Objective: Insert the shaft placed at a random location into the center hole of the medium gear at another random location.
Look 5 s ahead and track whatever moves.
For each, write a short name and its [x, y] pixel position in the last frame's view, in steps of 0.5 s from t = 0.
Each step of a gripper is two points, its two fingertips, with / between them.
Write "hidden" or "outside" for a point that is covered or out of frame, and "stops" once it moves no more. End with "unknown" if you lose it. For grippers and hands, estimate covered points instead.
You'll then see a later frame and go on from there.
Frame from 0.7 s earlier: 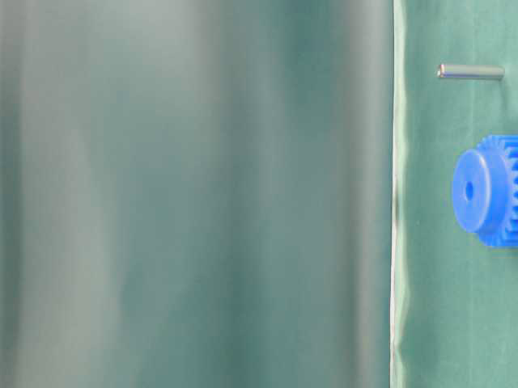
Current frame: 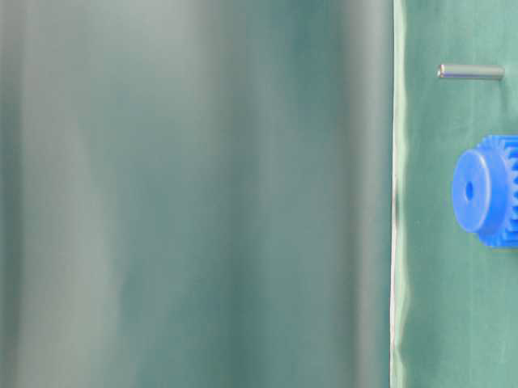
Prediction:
silver metal shaft: [471, 72] [471, 72] [471, 72] [471, 72] [471, 72] [432, 73] [387, 82] [394, 121] [405, 182] [418, 188] [438, 190]
black robot gripper: outside outside [457, 78]/[427, 77] [454, 79]/[432, 78] [451, 80]/[438, 79] [410, 80]/[402, 79] [363, 87]/[357, 86] [368, 127]/[362, 126] [377, 189]/[370, 187] [388, 196]/[381, 194] [408, 201]/[401, 199]

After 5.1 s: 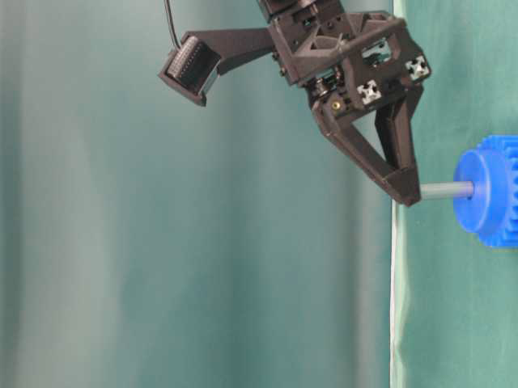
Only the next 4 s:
silver metal shaft: [441, 191] [433, 193] [425, 194] [433, 193] [472, 192] [485, 191] stops
black robot gripper: [412, 202]/[405, 200] [403, 203]/[396, 201] [396, 204]/[389, 201] [404, 203]/[397, 201] [443, 203]/[435, 201] [456, 202]/[446, 199] [463, 204]/[439, 198] [427, 200]/[397, 191] [397, 176]/[371, 170]

